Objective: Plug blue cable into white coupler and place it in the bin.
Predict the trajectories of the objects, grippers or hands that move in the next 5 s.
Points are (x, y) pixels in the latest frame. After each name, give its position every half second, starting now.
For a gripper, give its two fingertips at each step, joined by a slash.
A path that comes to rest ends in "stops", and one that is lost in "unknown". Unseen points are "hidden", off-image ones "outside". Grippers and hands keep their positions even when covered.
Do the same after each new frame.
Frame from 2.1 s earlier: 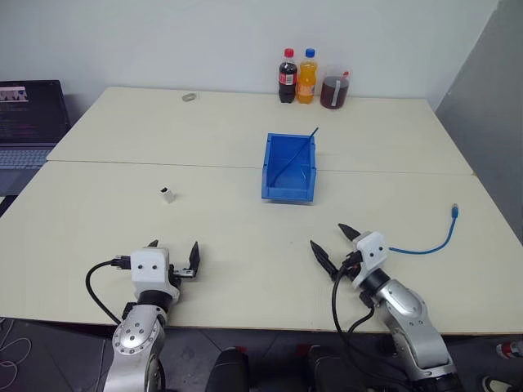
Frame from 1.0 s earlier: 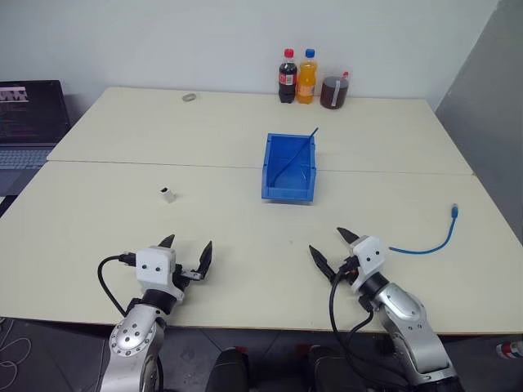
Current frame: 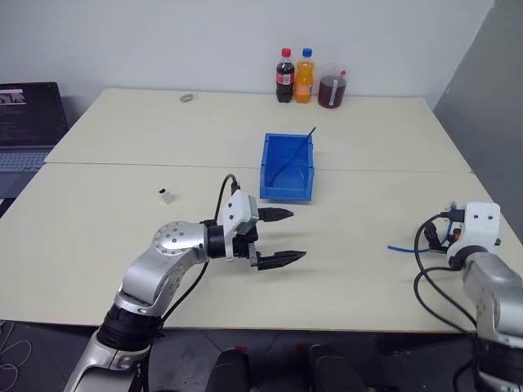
blue network cable: (435, 242) (438, 244) (429, 250) (363, 262) (302, 261) (300, 259) (302, 258) (307, 254) (328, 235) (340, 215) (340, 214)
left gripper: (294, 214)/(306, 253) (299, 218)/(311, 259) (286, 228)/(297, 267) (232, 252)/(244, 287) (210, 251)/(223, 283) (222, 234)/(234, 263) (243, 236)/(250, 262) (252, 250)/(254, 258) (266, 237)/(267, 242) (276, 223)/(276, 231) (276, 222)/(277, 229)
right gripper: (427, 222)/(466, 217) (439, 227)/(467, 225) (430, 233)/(437, 230) (330, 244)/(330, 239) (277, 258)/(275, 243) (283, 273)/(285, 238) (294, 271)/(304, 240) (297, 265)/(309, 235) (287, 258)/(303, 234) (274, 229)/(291, 220) (274, 225)/(282, 219)

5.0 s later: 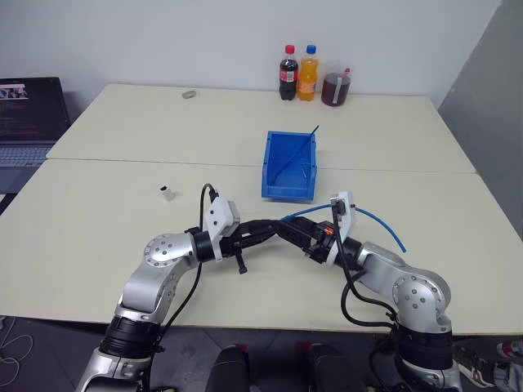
blue network cable: (340, 214) (342, 214) (341, 213) (342, 212) (343, 211) (345, 210) (346, 210) (347, 210) (352, 212) (366, 215) (341, 214)
small white coupler: (168, 195) (168, 195) (168, 195) hidden hidden hidden hidden hidden hidden (247, 235) (258, 251)
left gripper: (276, 222)/(277, 229) (276, 225)/(279, 231) (268, 225)/(277, 241) (215, 214)/(239, 226) (156, 196)/(197, 196) (155, 196)/(192, 193) (155, 196)/(187, 189) (157, 196)/(181, 188) (179, 201)/(192, 199) (251, 232)/(258, 244) (266, 248)/(267, 263)
right gripper: (274, 225)/(282, 219) (276, 222)/(279, 219) (273, 222)/(276, 218) (275, 221)/(277, 218) (276, 221)/(279, 217) (278, 221)/(281, 217) (280, 221)/(282, 217) (281, 221)/(284, 217) (284, 223)/(287, 219) (294, 232)/(297, 227) (274, 239)/(277, 232)

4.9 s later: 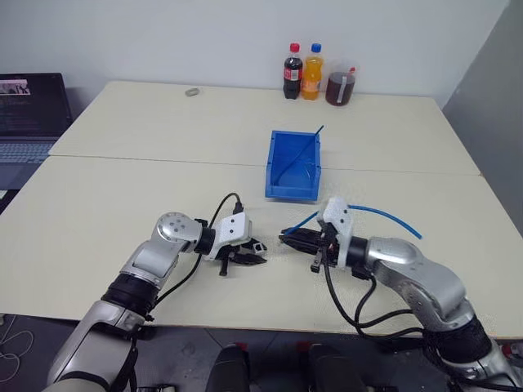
blue network cable: (347, 214) (315, 214) (311, 217) (305, 216) (301, 217) (295, 217) (290, 221) (286, 225) (284, 226) (283, 225) (300, 229)
small white coupler: (258, 249) (259, 256) (257, 258) (256, 259) (256, 261) (254, 263) (253, 266) stops
left gripper: (266, 247)/(267, 261) (266, 255)/(268, 270) (263, 256)/(266, 271) (261, 256)/(265, 271) (262, 258)/(265, 273) (260, 259)/(263, 274) (258, 263)/(261, 278) (255, 265)/(257, 280) (254, 267)/(257, 282) (254, 269)/(257, 283) (257, 261)/(262, 283)
right gripper: (279, 238)/(282, 231) (257, 243)/(258, 236) (256, 254)/(257, 246) (252, 252)/(254, 244) (253, 258)/(254, 250) (251, 259)/(252, 252) (249, 263)/(250, 256) (244, 266)/(246, 258) (244, 269)/(245, 261) (244, 270)/(245, 262) (253, 267)/(255, 259)

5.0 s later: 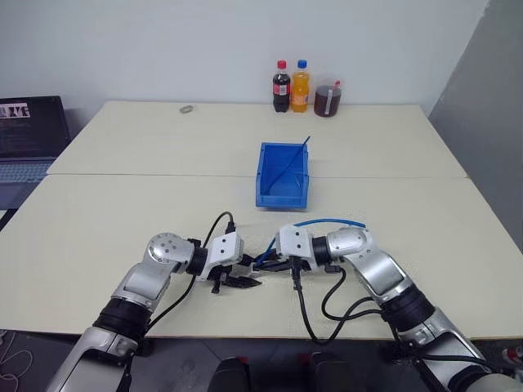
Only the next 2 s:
blue network cable: (300, 229) (322, 216) (324, 189) (327, 162) (327, 145)
small white coupler: (252, 269) (266, 255) (271, 223) (275, 191) (279, 171)
left gripper: (257, 261)/(262, 283) (254, 229)/(261, 265) (242, 205)/(255, 238) (231, 180)/(249, 210) (214, 160)/(239, 187)
right gripper: (253, 267)/(255, 259) (266, 249)/(268, 241) (292, 221)/(295, 205) (317, 193)/(322, 169) (337, 184)/(344, 154)

